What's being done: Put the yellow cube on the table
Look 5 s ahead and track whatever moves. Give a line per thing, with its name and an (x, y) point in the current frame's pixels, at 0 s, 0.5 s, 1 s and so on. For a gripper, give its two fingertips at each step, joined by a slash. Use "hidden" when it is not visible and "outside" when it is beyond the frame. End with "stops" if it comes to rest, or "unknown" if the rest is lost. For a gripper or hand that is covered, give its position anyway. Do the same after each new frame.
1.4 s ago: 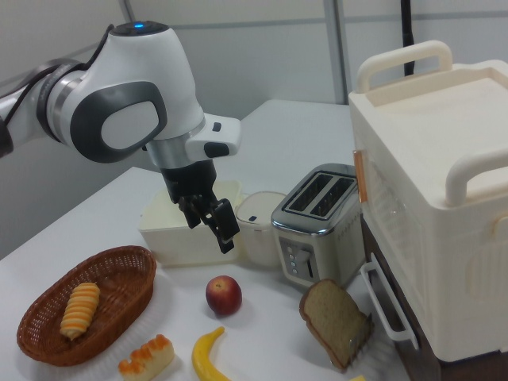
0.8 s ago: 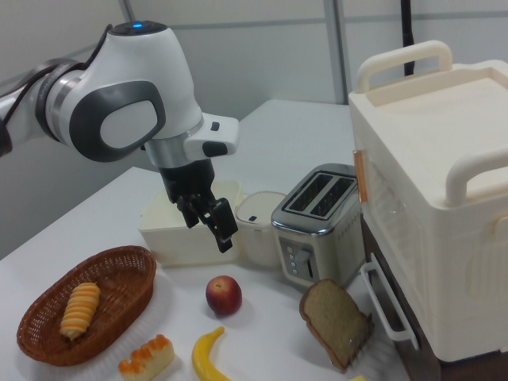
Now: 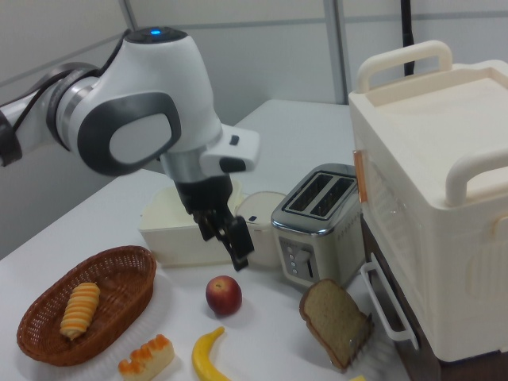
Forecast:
gripper: (242, 267)/(213, 240) (260, 333)/(236, 292) (316, 375)/(290, 328) outside/(318, 347) outside/(321, 353) outside/(329, 363) outside/(334, 369) outside/(335, 368) outside/(339, 371) outside/(342, 374) outside/(342, 379)

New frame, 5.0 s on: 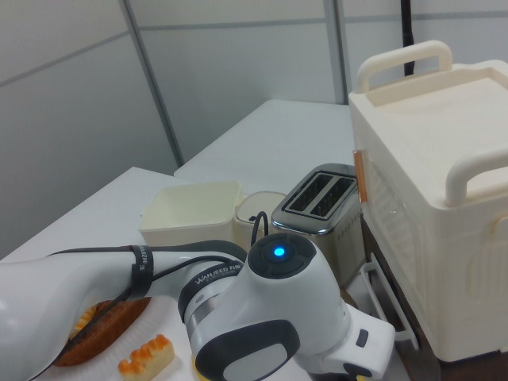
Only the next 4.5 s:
yellow cube: (358, 379) (358, 379) (358, 379) (359, 379) (361, 378) (325, 357) (285, 334) (251, 315) (256, 338) (261, 360)
gripper: outside/(342, 379) outside/(342, 379) outside outside outside (326, 360)/(309, 337) (267, 310)/(254, 292) (259, 316)/(246, 301) (265, 318)/(243, 292) (259, 302)/(237, 276)

